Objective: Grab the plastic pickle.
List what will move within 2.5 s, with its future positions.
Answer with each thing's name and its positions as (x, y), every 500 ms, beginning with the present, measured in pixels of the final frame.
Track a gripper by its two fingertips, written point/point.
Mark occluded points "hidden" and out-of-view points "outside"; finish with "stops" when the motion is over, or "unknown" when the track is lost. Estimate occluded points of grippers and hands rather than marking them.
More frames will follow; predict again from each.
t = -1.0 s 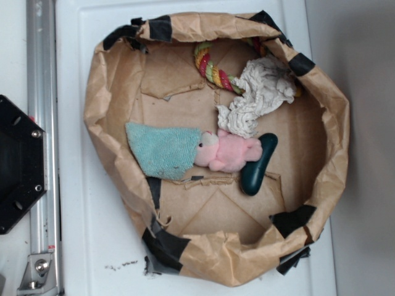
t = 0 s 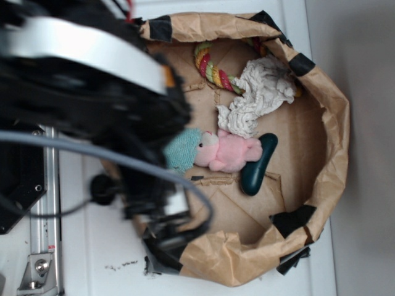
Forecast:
dark green plastic pickle: (259, 164) (257, 167) (255, 169) (252, 171) (247, 168) (243, 166)
pink plush toy: (226, 152) (225, 149) (224, 146) (223, 143) (220, 142) (217, 141)
teal cloth: (163, 150) hidden hidden hidden hidden (180, 76)
crumpled white paper: (257, 94) hidden hidden hidden hidden (264, 108)
black robot gripper: (127, 148)/(170, 136) (166, 149)/(212, 141) (206, 150)/(253, 147) (238, 151)/(285, 151) (238, 152)/(275, 153) (238, 153)/(264, 154)

